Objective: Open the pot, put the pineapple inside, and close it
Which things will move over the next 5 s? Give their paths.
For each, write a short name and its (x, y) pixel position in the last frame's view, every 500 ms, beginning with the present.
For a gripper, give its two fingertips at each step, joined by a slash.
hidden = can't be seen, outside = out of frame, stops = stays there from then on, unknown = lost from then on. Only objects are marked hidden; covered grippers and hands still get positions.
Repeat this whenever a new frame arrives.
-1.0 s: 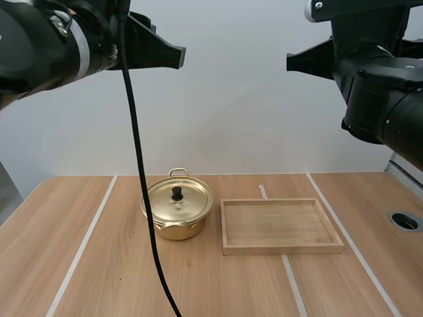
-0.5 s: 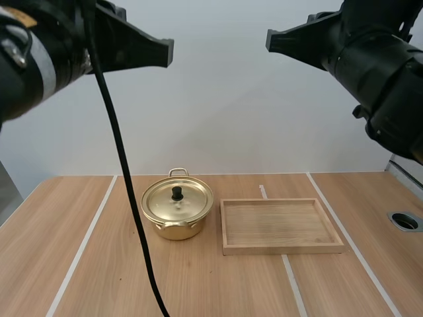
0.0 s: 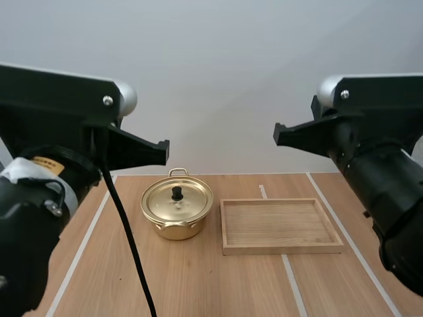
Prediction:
robot's left gripper: (118, 106)/(118, 106) (121, 155)/(121, 155) (116, 156)/(116, 156) (122, 202)/(122, 202) (125, 214)/(125, 214) stops
robot's right gripper: (316, 100)/(316, 100) (315, 155)/(315, 155) (316, 162)/(316, 162) (320, 196)/(320, 196) (322, 198)/(322, 198) (310, 195)/(310, 195) (285, 220)/(285, 220) (299, 231)/(299, 231) stops

